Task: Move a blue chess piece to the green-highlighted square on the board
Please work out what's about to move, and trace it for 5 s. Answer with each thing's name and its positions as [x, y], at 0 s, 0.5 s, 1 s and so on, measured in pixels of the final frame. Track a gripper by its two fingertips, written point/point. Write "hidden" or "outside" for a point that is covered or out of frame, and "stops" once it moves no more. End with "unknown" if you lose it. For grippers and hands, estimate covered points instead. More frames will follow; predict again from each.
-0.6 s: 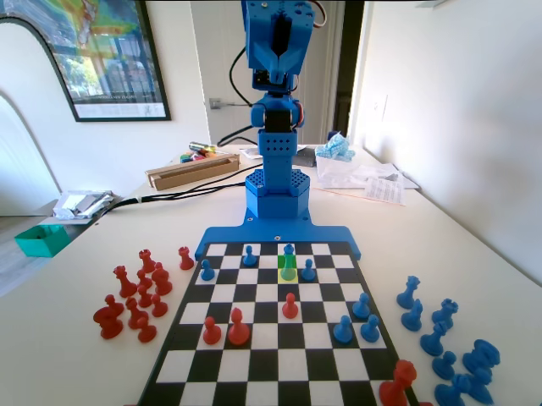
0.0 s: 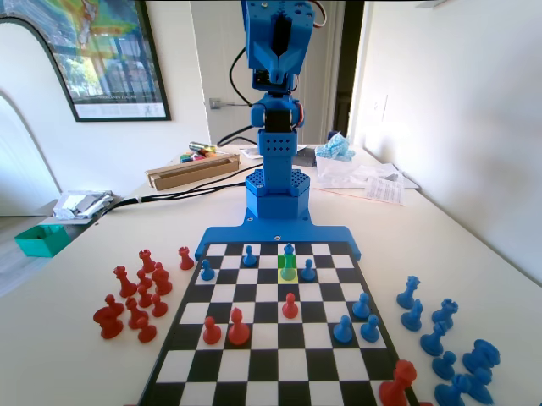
gripper: [270, 103]/[270, 103] [270, 103]/[270, 103] [273, 101]/[273, 101] [293, 88]/[293, 88] [283, 162]/[283, 162] [285, 219]/[292, 214] [285, 244]/[293, 236] [280, 263]/[291, 253] [282, 273]/[293, 263] [287, 277]/[296, 268] [287, 284]/[295, 275]

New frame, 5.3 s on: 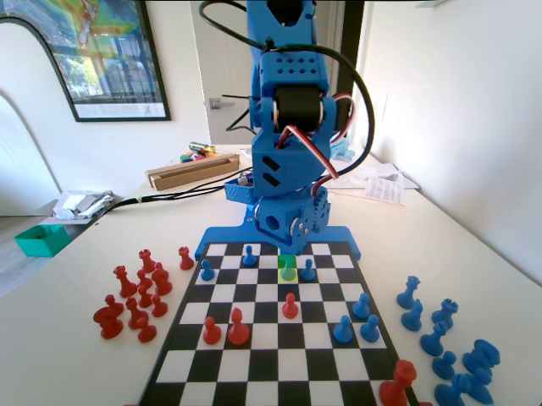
blue chess king: [289, 265] [288, 258] [288, 252] stops
gripper: [287, 281]/[291, 277] [285, 281]/[288, 279] [284, 269]/[287, 267] [289, 265]/[291, 262] [288, 264]/[290, 261] [288, 269]/[293, 264] [288, 256]/[299, 246] [308, 192]/[308, 192] [297, 99]/[297, 99] [279, 108]/[279, 108] [276, 110]/[276, 110]

